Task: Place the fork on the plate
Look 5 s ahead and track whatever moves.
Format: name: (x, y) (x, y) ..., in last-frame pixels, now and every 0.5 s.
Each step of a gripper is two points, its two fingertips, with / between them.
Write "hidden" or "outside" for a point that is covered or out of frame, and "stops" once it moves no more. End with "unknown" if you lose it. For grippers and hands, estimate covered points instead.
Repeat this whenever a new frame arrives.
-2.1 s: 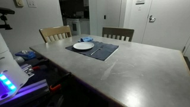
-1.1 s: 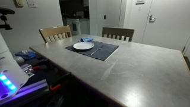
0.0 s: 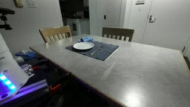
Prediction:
gripper: outside outside/(66, 1) outside/(67, 1) (84, 1)/(75, 4) (93, 9)/(84, 10) (97, 15)/(88, 15) (97, 18)/(88, 18) (99, 32)/(91, 30) (101, 34)/(93, 33) (100, 36)/(92, 34) (102, 40)/(93, 37)

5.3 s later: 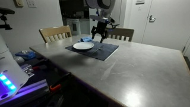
gripper: (101, 43)/(93, 39) (102, 46)/(95, 42) (104, 47)/(97, 43) (105, 49)/(97, 46) (103, 53)/(96, 50) (105, 52)/(96, 50) (103, 51)/(95, 50) (101, 51)/(93, 50) (101, 51)/(94, 50) (101, 51)/(95, 50) (100, 52)/(97, 51)

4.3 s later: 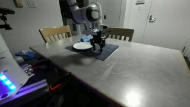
silver fork: (97, 50) (97, 50) (98, 51) (98, 51) (98, 51) (98, 51) (97, 50) (95, 48) (94, 47) (91, 44) (88, 46)
gripper: (101, 52)/(95, 50) (101, 51)/(96, 51) (100, 52)/(97, 51) (99, 51)/(98, 51) (99, 52)/(98, 51) (99, 52)/(98, 51) (97, 51)/(97, 50) (96, 49)/(95, 49) (96, 48)/(95, 48) (92, 45)/(91, 45) (87, 44)/(86, 45)

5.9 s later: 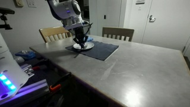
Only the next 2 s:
gripper: (83, 48)/(82, 48) (84, 48)/(82, 48) (85, 48)/(82, 48) (88, 45)/(80, 47) (89, 42)/(80, 44)

